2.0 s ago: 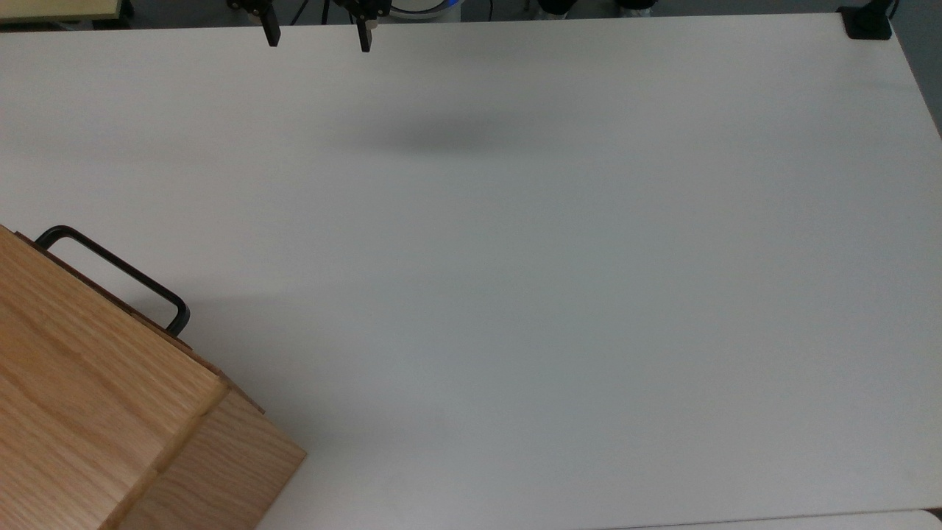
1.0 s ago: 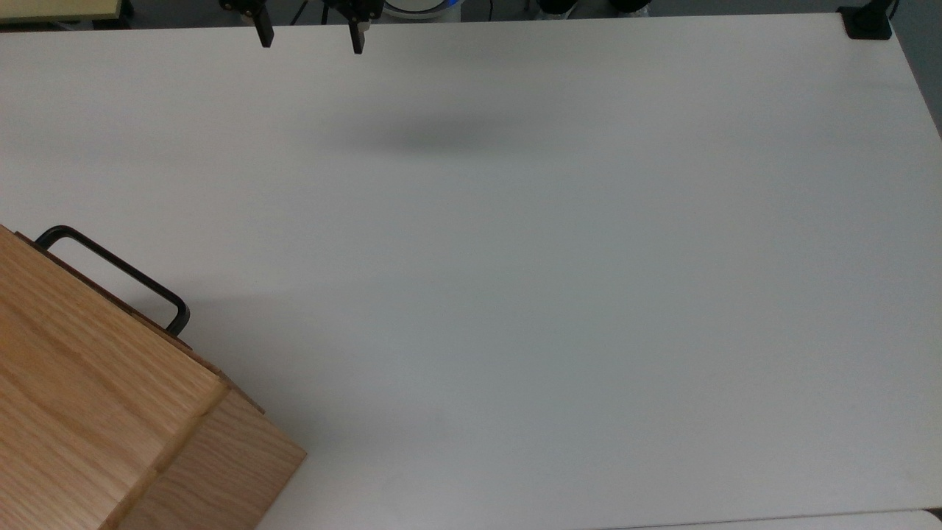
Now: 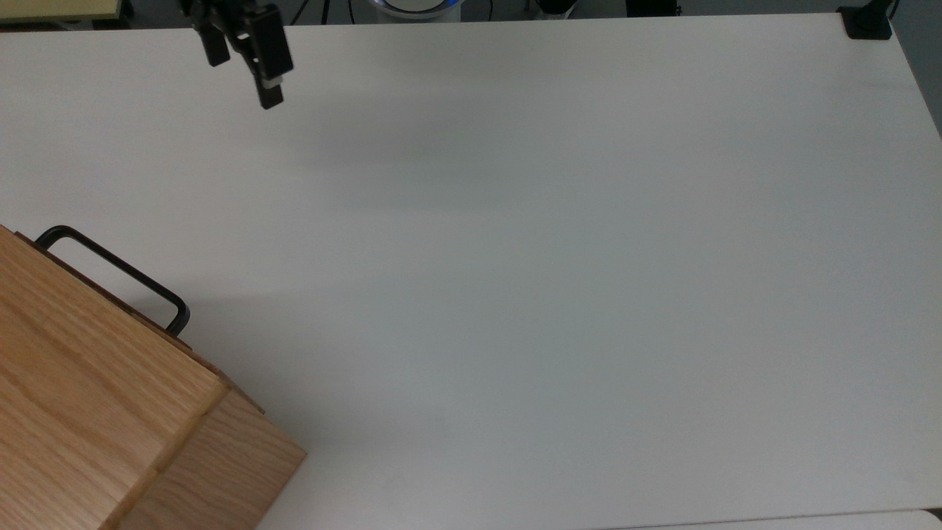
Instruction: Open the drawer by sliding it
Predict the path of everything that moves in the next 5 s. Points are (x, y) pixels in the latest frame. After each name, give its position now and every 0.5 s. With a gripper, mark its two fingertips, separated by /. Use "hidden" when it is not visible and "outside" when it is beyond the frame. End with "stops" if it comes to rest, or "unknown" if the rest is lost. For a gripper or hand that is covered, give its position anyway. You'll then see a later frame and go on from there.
wooden drawer with black handle: (62, 392) (62, 392) (62, 392) (62, 392) (62, 392) (62, 391) (72, 379) (92, 355) (118, 326) (132, 309) (132, 309)
gripper: (226, 66)/(273, 105) (203, 107)/(188, 141) (162, 189)/(126, 211) (136, 237)/(91, 261) (125, 253)/(106, 265) (120, 256)/(108, 263) (128, 244)/(117, 252) (143, 228)/(134, 236) (175, 198)/(167, 207) (204, 192)/(202, 196) (223, 188)/(223, 190)

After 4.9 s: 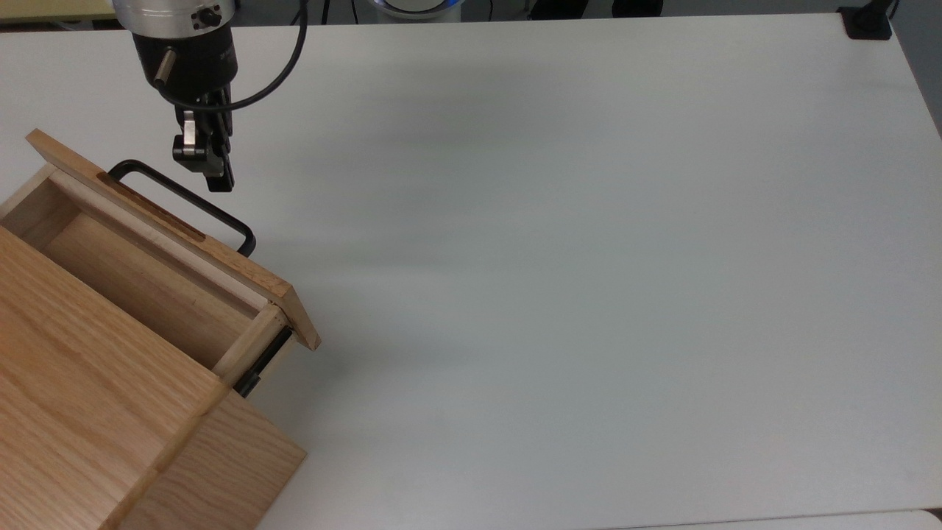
wooden drawer with black handle: (132, 309) (132, 309) (132, 309) (131, 311) (127, 313) (124, 316) (124, 317) (140, 299) (157, 278) (166, 267) (168, 265)
gripper: (223, 189)/(223, 190) (216, 162)/(204, 189) (209, 162)/(195, 189) (201, 169)/(185, 194) (190, 177)/(174, 199) (177, 191)/(169, 200) (175, 191)/(169, 199) (190, 177)/(184, 185) (209, 155)/(204, 164) (224, 125)/(210, 160) (218, 67)/(208, 122)

